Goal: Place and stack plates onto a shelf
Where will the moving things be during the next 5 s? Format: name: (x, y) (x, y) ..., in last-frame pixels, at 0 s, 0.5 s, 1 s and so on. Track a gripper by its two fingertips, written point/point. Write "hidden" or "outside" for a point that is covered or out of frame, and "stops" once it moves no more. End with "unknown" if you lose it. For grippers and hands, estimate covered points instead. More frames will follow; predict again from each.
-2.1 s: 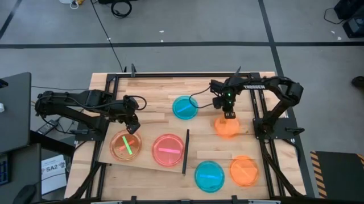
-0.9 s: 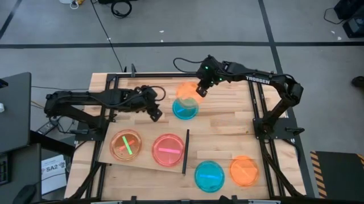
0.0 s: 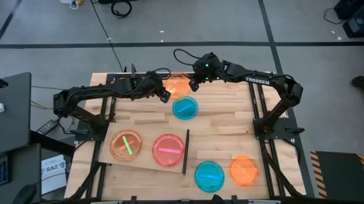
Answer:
orange plate: (177, 86) (175, 84) (175, 84) (175, 83) (175, 84) (175, 84) (174, 86) (170, 92) (156, 113) (142, 134) (126, 145)
robot's left gripper: (161, 85)/(165, 88) (161, 85)/(165, 87) (162, 86)/(164, 87) (163, 86)/(163, 86) (163, 86)/(163, 86) (162, 87)/(163, 87) (161, 88)/(161, 89) (158, 89)/(158, 89) (147, 108)/(147, 108) (128, 129)/(128, 130) (110, 140)/(110, 140)
robot's right gripper: (188, 78)/(188, 78) (186, 76)/(186, 76) (187, 75)/(187, 75) (187, 75)/(187, 75) (186, 76)/(187, 75) (186, 78)/(188, 75) (192, 83)/(194, 80) (197, 80)/(200, 78) stops

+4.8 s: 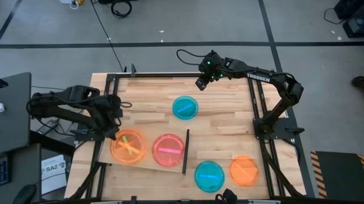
robot's left gripper: (115, 140)/(115, 140) (110, 138)/(111, 138) (111, 137)/(111, 137) (111, 137)/(111, 137) (110, 135)/(111, 136) (110, 133)/(112, 135) (109, 132)/(113, 136) (110, 130)/(114, 134) (128, 115)/(131, 120) (131, 115)/(134, 119) (131, 115)/(134, 119)
robot's right gripper: (197, 80)/(200, 78) (197, 80)/(200, 78) (197, 80)/(200, 78) (197, 80)/(200, 78) (197, 80)/(200, 78) (197, 80)/(200, 78) (197, 80)/(200, 78) (197, 80)/(200, 78) (196, 82)/(199, 79) (195, 86)/(197, 84) (195, 91)/(197, 89)

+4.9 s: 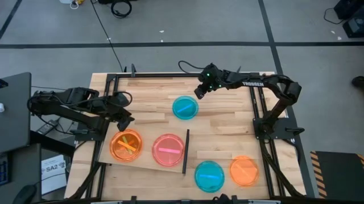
teal plate: (185, 108) (185, 108) (185, 108) (184, 108) (184, 108) (184, 105) (185, 100) (185, 97) (184, 95) (180, 105) (175, 119)
robot's right gripper: (195, 90)/(197, 88) (195, 98)/(197, 96) (195, 100)/(198, 98) (193, 104)/(196, 102) (192, 104)/(194, 102) (193, 103)/(193, 103) (194, 99)/(194, 99) (195, 84)/(195, 84) (195, 83)/(195, 82) (188, 98)/(188, 98) (189, 101)/(189, 101)

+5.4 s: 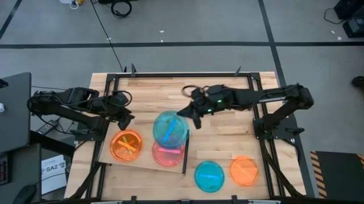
teal plate: (171, 130) (169, 136) (168, 143) (167, 147) (167, 148) stops
robot's left gripper: (131, 113)/(135, 117) (131, 113)/(135, 117) (131, 113)/(134, 117) (132, 113)/(134, 117) (132, 113)/(134, 117) (132, 113)/(134, 117) (132, 113)/(134, 117) (133, 109)/(136, 114) (142, 109)/(145, 115) (150, 113)/(153, 119) (153, 114)/(156, 120)
robot's right gripper: (178, 114)/(178, 114) (170, 128)/(170, 128) (169, 132)/(169, 132) (169, 132)/(169, 131) (169, 133)/(169, 130) (168, 134)/(169, 129) (169, 134)/(169, 130) (182, 132)/(183, 127) (212, 143)/(211, 137) (232, 149)/(232, 143) (236, 157)/(236, 152)

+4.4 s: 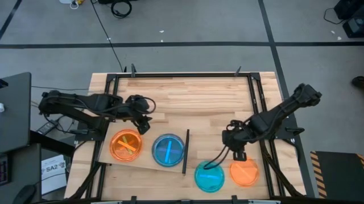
orange plate: (244, 171) (244, 171) (244, 171) (244, 171) (244, 171) (243, 171) (242, 172) (242, 172) (239, 170) (238, 158) (230, 138)
robot's right gripper: (231, 149)/(230, 143) (236, 157)/(236, 152) (238, 157)/(238, 152) (238, 161)/(237, 156) (239, 161)/(238, 156) (239, 160)/(238, 157) (238, 159)/(238, 158) (239, 159)/(239, 159) (238, 157)/(238, 157) (240, 146)/(240, 146) (235, 124)/(236, 124)

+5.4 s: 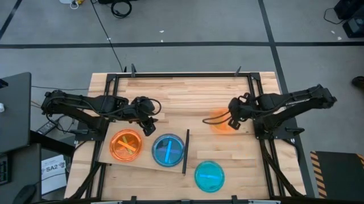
orange plate: (223, 121) (205, 109) (188, 99) (177, 95) (175, 93) (173, 91) stops
robot's left gripper: (155, 114)/(157, 120) (157, 114)/(160, 120) (157, 113)/(160, 119) (155, 103)/(159, 108) (153, 96)/(157, 100) (150, 89)/(156, 93) (151, 88)/(157, 91) (154, 90)/(159, 92) stops
robot's right gripper: (232, 111)/(232, 111) (217, 100)/(217, 100) (200, 91)/(200, 91) (190, 89)/(191, 88) (186, 85)/(186, 85) stops

